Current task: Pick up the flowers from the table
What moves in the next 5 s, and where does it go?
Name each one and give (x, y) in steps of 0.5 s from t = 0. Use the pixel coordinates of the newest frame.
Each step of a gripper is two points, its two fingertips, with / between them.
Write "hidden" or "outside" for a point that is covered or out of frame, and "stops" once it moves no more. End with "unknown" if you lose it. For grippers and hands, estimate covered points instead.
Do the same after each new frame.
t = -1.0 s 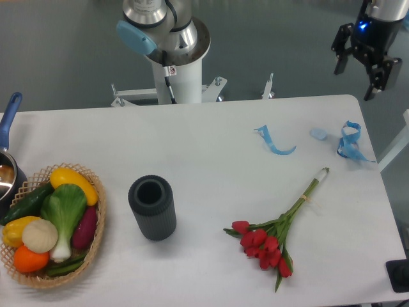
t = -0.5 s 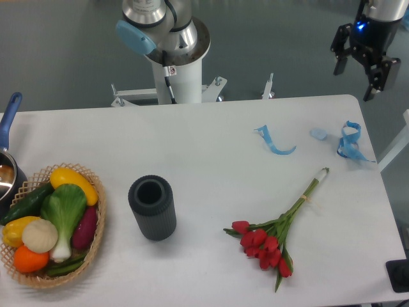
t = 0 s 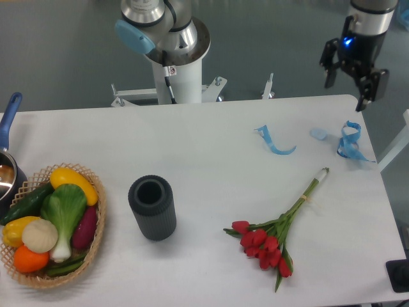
bouquet of red tulips: (275, 233) (275, 233) (275, 233) (275, 233) (275, 233) (275, 233) (275, 233) (275, 232) (278, 228) (258, 226) (244, 220)
gripper: (361, 106)/(332, 86) (328, 138)/(299, 115) (323, 176)/(293, 155) (307, 202)/(279, 179) (300, 216)/(272, 194) (298, 224)/(271, 203) (297, 229)/(270, 208) (291, 224)/(279, 215) (292, 219)/(288, 216) (277, 215)/(272, 212) (258, 199)/(252, 196)

